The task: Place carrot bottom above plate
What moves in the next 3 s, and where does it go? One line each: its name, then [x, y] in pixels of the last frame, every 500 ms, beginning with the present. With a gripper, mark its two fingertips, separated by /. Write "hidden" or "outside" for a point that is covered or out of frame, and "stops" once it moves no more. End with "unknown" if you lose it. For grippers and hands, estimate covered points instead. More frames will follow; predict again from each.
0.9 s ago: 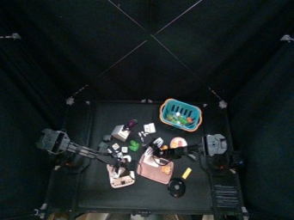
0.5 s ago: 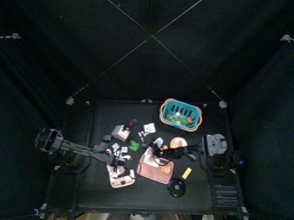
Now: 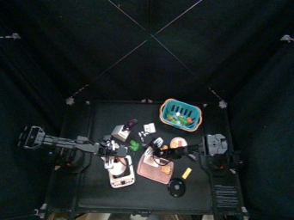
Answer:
orange carrot piece: [117, 158] [125, 152] [134, 147] [139, 145] [142, 146] stops
left gripper: [114, 161]/[120, 157] [124, 155]/[127, 150] [133, 149]/[134, 144] [138, 148]/[139, 142] [141, 149]/[142, 143] stops
right gripper: [145, 147]/[151, 141] [152, 142]/[159, 135] [159, 137]/[167, 130] [162, 135]/[170, 128] stops

